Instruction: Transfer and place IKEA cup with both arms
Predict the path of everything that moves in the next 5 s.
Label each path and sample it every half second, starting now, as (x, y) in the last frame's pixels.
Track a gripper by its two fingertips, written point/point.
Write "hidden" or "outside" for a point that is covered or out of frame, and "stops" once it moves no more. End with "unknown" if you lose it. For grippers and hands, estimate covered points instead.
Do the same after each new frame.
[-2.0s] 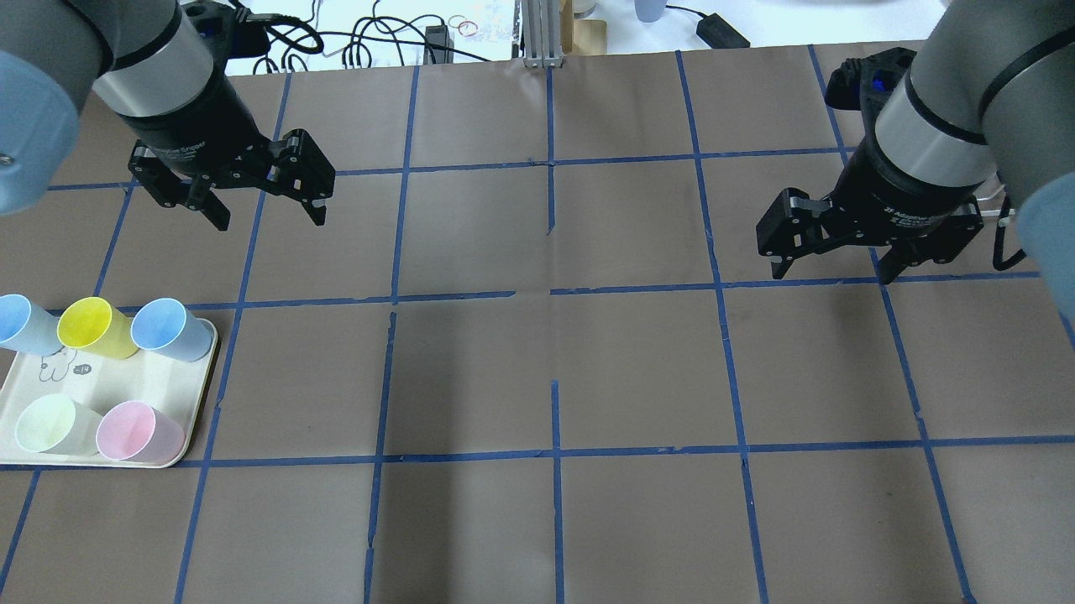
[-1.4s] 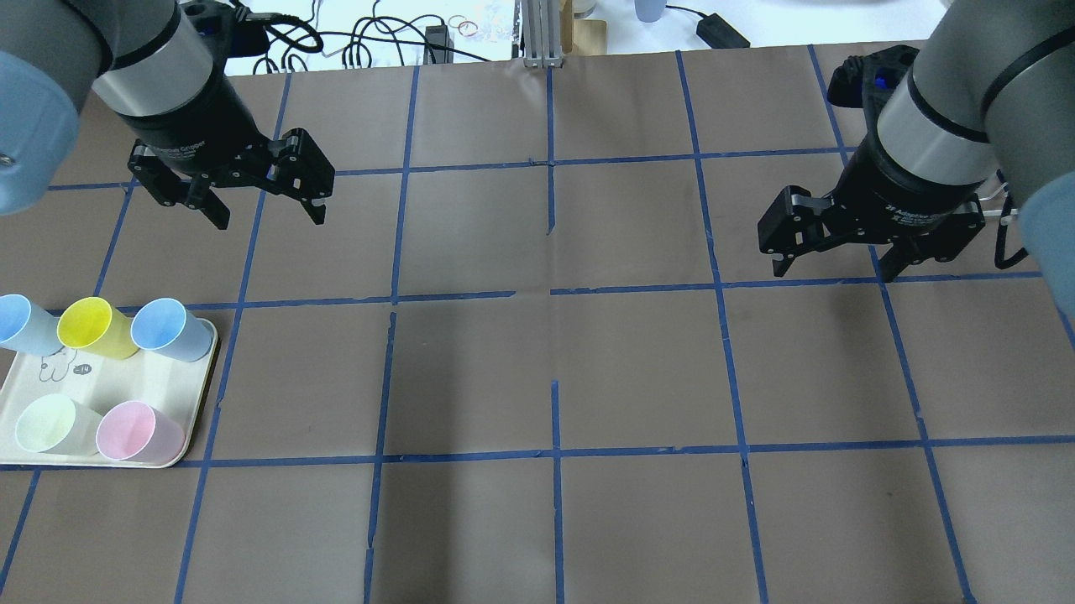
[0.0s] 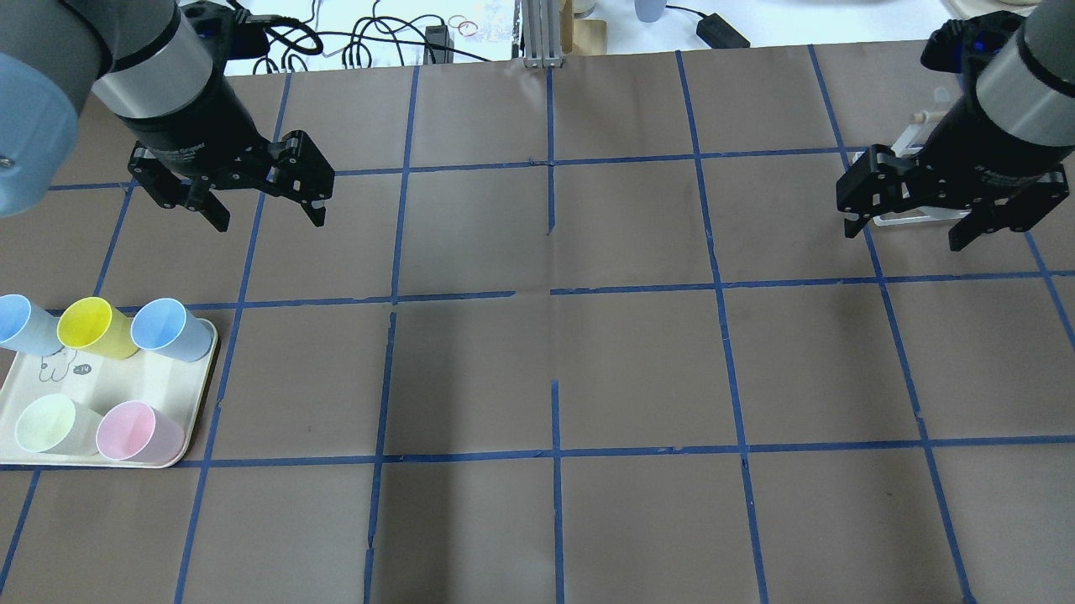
white plastic cup: hidden (949, 185) (949, 185) (949, 185) (949, 185) (949, 185) (949, 185) (949, 185) (955, 181) (962, 176) (969, 171)
robot's right gripper: (872, 220)/(967, 230) (929, 196)/(1017, 192) (965, 179)/(1045, 167) (978, 167)/(1051, 152) (961, 162)/(1029, 146) (948, 162)/(1011, 145) (943, 167)/(1004, 149) (937, 172)/(998, 155) (938, 173)/(992, 158) (944, 170)/(986, 159) (958, 156)/(1002, 144)

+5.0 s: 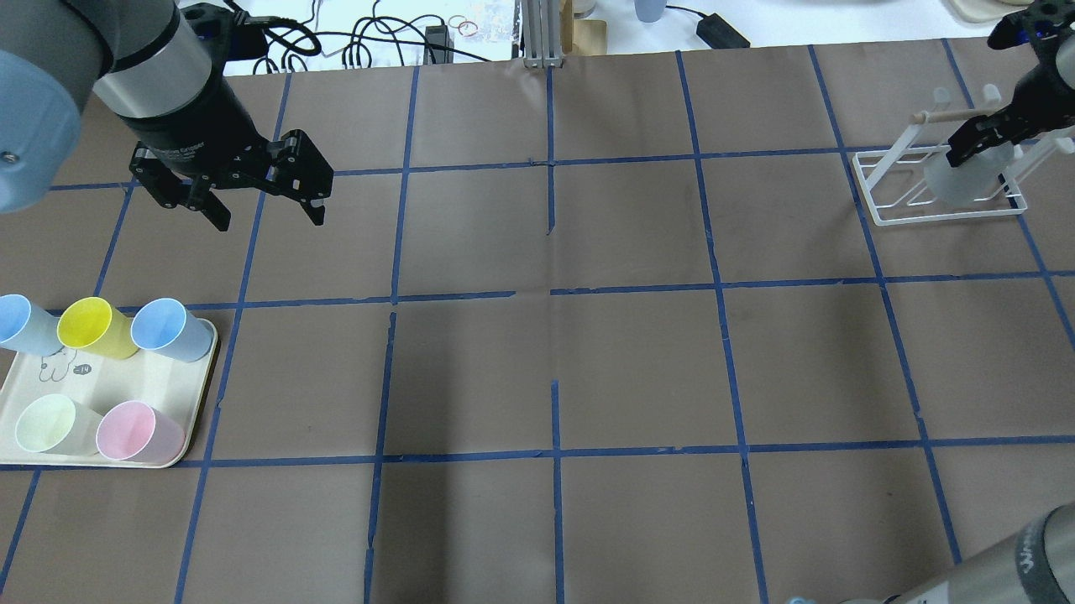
white plastic cup: (969, 171) (980, 158) (991, 144) (784, 169) (651, 178) (560, 132) (523, 104) (517, 107) (507, 113) (498, 120) (494, 122)
robot's left gripper: (231, 225)/(317, 220) (231, 224)/(317, 220) (245, 223)/(331, 216) (321, 234)/(393, 207) (383, 242)/(427, 198) (395, 230)/(403, 165) (439, 207)/(423, 131) (461, 199)/(440, 119) (475, 211)/(461, 131) (478, 221)/(469, 143) (481, 201)/(471, 133)
robot's right gripper: (958, 156)/(1002, 144) (988, 138)/(1038, 124) (976, 124)/(1031, 110) (772, 142)/(829, 143) (596, 146)/(647, 170) (542, 70)/(572, 130) (538, 58)/(545, 129) (525, 71)/(531, 141) (510, 78)/(518, 148) stops

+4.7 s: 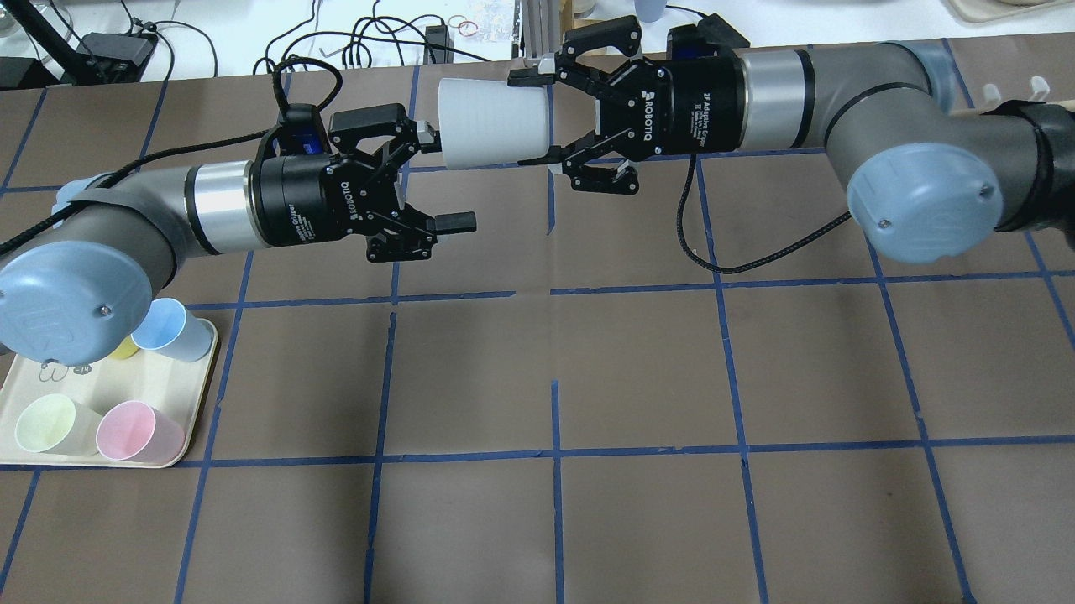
white plastic cup: (494, 122) (494, 122) (494, 122) (494, 121) (493, 117) (490, 120) (474, 163) (457, 205) (329, 251) (182, 298) (35, 344)
robot's left gripper: (478, 214)/(468, 137) (484, 192)/(476, 137) (486, 179)/(479, 137) (486, 165)/(481, 139) (483, 155)/(483, 149) (483, 154)/(482, 148) (479, 159)/(478, 156) (436, 234)/(437, 232) (310, 284)/(312, 283) (112, 317)/(114, 317) outside
robot's right gripper: (509, 81)/(517, 150) (510, 81)/(516, 151) (510, 80)/(516, 150) (510, 81)/(516, 152) (509, 81)/(516, 151) (521, 62)/(528, 161) (569, 24)/(568, 127) (666, 55)/(677, 145) (734, 144)/(786, 213) (756, 232)/(843, 267) (747, 260)/(840, 277)

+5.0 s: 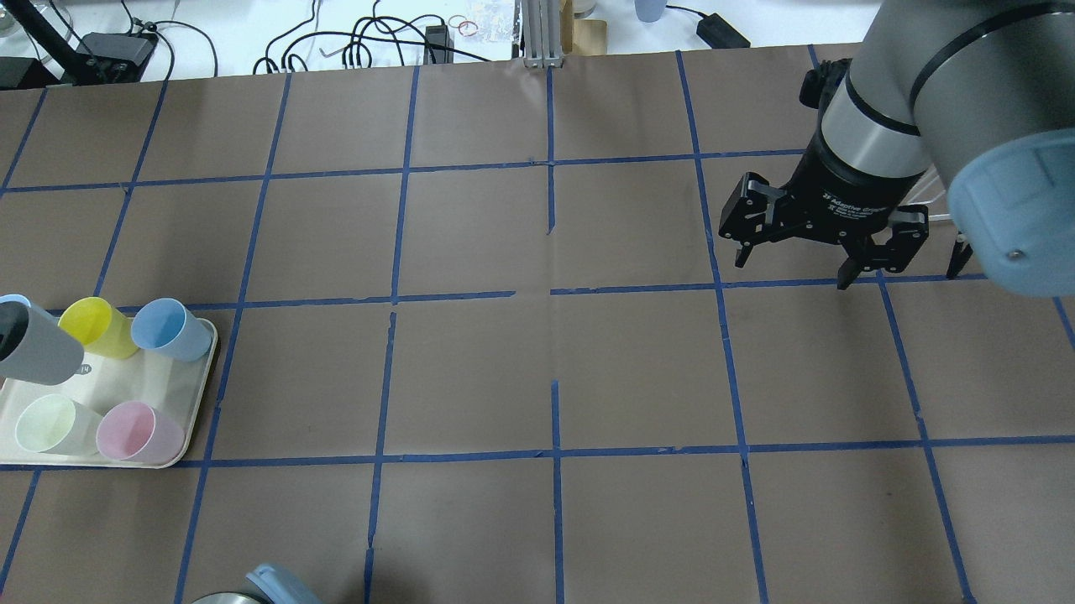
robot's right gripper: (747, 260)/(840, 277) (758, 256)/(853, 268) (769, 252)/(865, 266) (769, 254)/(865, 268) (772, 256)/(869, 270) (772, 259)/(869, 273) stops

